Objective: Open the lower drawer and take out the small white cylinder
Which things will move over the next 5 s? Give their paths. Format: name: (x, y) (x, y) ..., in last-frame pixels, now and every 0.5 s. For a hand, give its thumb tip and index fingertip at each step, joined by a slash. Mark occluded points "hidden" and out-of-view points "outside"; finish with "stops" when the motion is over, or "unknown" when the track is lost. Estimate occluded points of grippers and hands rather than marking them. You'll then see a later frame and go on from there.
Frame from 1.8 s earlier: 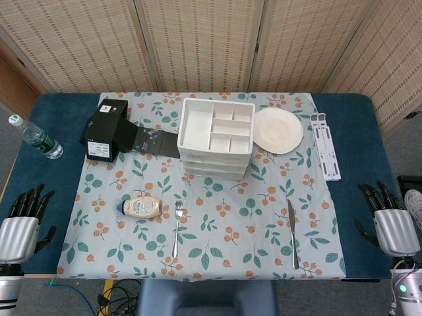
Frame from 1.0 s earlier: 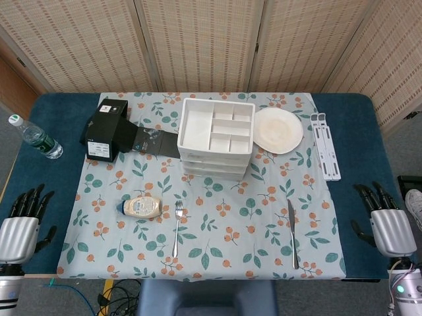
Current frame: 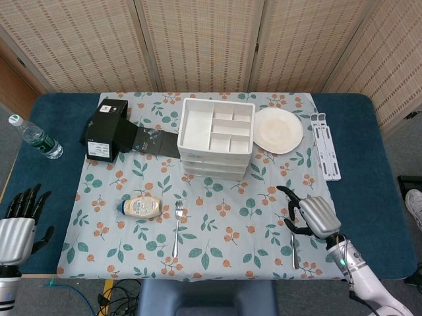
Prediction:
right robot hand: (286, 220)/(277, 188) (250, 215)/(242, 184) (228, 203)/(222, 178) (218, 196)/(214, 172) (212, 194)/(209, 169) (209, 192)/(205, 168) (207, 191)/(203, 168) (208, 193)/(202, 171) (211, 198)/(202, 178) (216, 203)/(208, 182) (229, 202)/(218, 180)

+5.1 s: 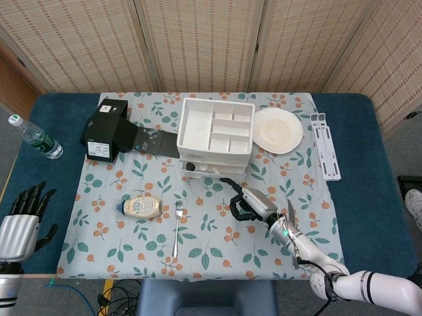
small white cylinder: (216, 171) (216, 171) (215, 174) (214, 185) (214, 194) (214, 197) (214, 197) (214, 197) hidden hidden hidden
clear plastic drawer: (214, 164) (214, 164) (213, 167) (212, 176) (212, 185) stops
right robot hand: (232, 202)/(220, 179) (236, 197)/(226, 172) (236, 197)/(224, 177) (235, 207)/(222, 189) (237, 216)/(223, 199) (238, 216)/(222, 193) (228, 210)/(206, 185) (218, 200)/(193, 182) (213, 197)/(189, 182) (213, 197)/(192, 185) (215, 198)/(196, 189)

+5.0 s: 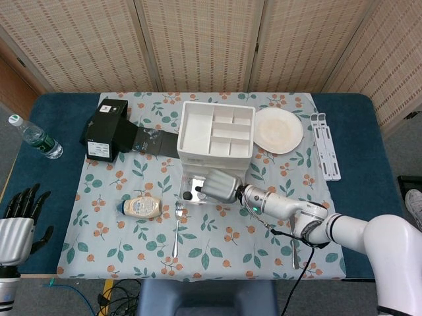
left robot hand: (51, 226)/(50, 192) (53, 226)/(51, 192) (53, 226)/(51, 192) (53, 226)/(51, 192) (53, 226)/(52, 192) (58, 224)/(57, 190) (63, 223)/(63, 189) (62, 224)/(61, 190) (61, 224)/(61, 190) (64, 222)/(63, 188) (67, 221)/(67, 188)
right robot hand: (215, 198)/(196, 189) (215, 199)/(198, 190) (214, 199)/(199, 192) (214, 199)/(200, 194) (212, 198)/(199, 192) (232, 197)/(221, 189) (258, 211)/(248, 202) (255, 228)/(243, 217) (257, 229)/(238, 214) (303, 213)/(289, 196) (344, 211)/(337, 184)

